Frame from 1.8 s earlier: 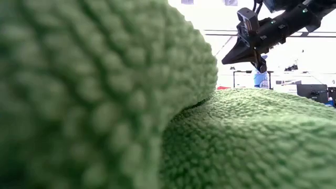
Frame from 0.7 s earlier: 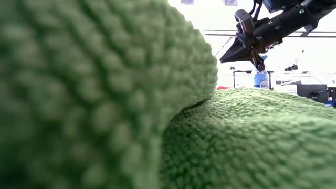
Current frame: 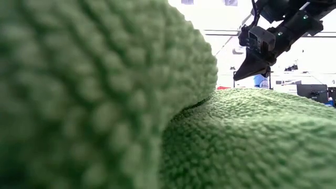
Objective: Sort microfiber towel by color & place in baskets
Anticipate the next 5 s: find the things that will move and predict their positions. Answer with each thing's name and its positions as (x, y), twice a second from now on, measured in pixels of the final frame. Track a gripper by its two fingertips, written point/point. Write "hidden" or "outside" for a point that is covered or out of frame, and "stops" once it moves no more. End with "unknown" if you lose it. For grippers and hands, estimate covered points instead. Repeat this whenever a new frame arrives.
right gripper: (235, 81)/(233, 78) (235, 81)/(233, 78) (235, 80)/(233, 78) (235, 80)/(233, 78) (243, 84)/(241, 81) (286, 100)/(282, 98) (301, 100)/(295, 99) (297, 91)/(289, 89) (299, 106)/(287, 103) (300, 121)/(287, 119) (293, 114)/(290, 113)

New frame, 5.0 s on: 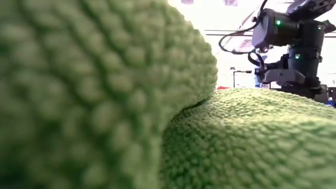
orange microfiber towel: hidden (232, 80) (212, 30) (193, 13) (188, 12) (181, 11) hidden hidden hidden hidden hidden
right gripper: (293, 114)/(290, 113) (233, 72)/(231, 69) (215, 16)/(213, 13) (196, 0)/(195, 0) (196, 0)/(194, 0) (203, 2)/(201, 0) (214, 13)/(212, 6) (220, 27)/(218, 16) (203, 30)/(197, 17) (193, 24)/(181, 6) (192, 22)/(176, 6)

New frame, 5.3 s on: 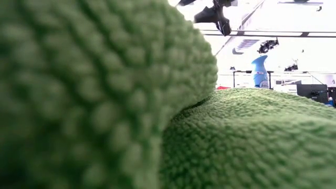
right gripper: (192, 22)/(176, 6) (192, 23)/(176, 6) (192, 23)/(177, 6) (188, 22)/(174, 5) (182, 20)/(169, 4) (176, 18)/(165, 4) (168, 17)/(159, 4) (160, 18)/(151, 6) (152, 18)/(144, 8) (168, 21)/(158, 12) (221, 37)/(216, 33)

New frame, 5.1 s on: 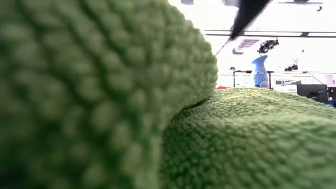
green microfiber towel: (147, 108) (147, 108) (145, 108) (142, 109) (148, 93) (165, 50) (163, 44) (166, 56) (167, 76) (168, 83) (167, 84)
left gripper: outside outside outside (157, 74)/(164, 74) (152, 66)/(159, 66) outside (166, 1)/(169, 0) (165, 25)/(168, 23) (160, 63)/(167, 61) (159, 79)/(167, 77) (163, 81)/(169, 80)
right gripper: (233, 40)/(230, 38) (286, 28)/(283, 25) (296, 31)/(292, 28) (297, 32)/(293, 28) (293, 31)/(289, 28) (285, 31)/(280, 28) (266, 27)/(262, 23) (250, 36)/(247, 32) (243, 44)/(240, 40) stops

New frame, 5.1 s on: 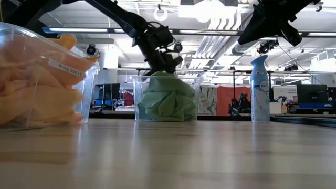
orange microfiber towel: hidden hidden hidden hidden hidden hidden hidden hidden (318, 92) (278, 32) (243, 27)
left gripper: (164, 82)/(170, 80) (166, 66)/(170, 64) (168, 50)/(171, 48) (157, 36)/(160, 33) (139, 19)/(142, 17) (130, 9)/(133, 6) outside outside outside (133, 7)/(138, 0) (148, 5)/(151, 0)
right gripper: (241, 45)/(238, 41) (242, 47)/(239, 43) (244, 48)/(241, 44) (258, 54)/(253, 49) outside outside outside outside outside outside outside

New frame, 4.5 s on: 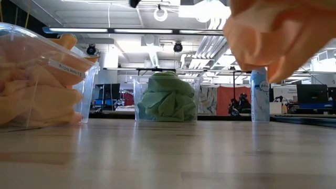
orange microfiber towel: (55, 59) (55, 59) (55, 59) (55, 59) (55, 59) (51, 64) (47, 74) (49, 77) (50, 75) (50, 73) (50, 72)
orange microfiber towel: (278, 32) (243, 27) (208, 22) (167, 19) (116, 20) (63, 32) (37, 54) (37, 61) (42, 53) (48, 43) (55, 40)
left gripper: (133, 7)/(138, 0) (148, 5)/(151, 0) (162, 2)/(165, 0) (155, 0)/(159, 0) (118, 0)/(122, 0) (64, 27)/(75, 27) (34, 57)/(47, 57) (34, 63)/(46, 63) (34, 52)/(52, 53) (36, 31)/(64, 35) (33, 18)/(64, 25)
right gripper: outside outside outside outside (225, 20)/(219, 13) (227, 32)/(221, 26) (225, 38)/(219, 32) (223, 36)/(215, 29) stops

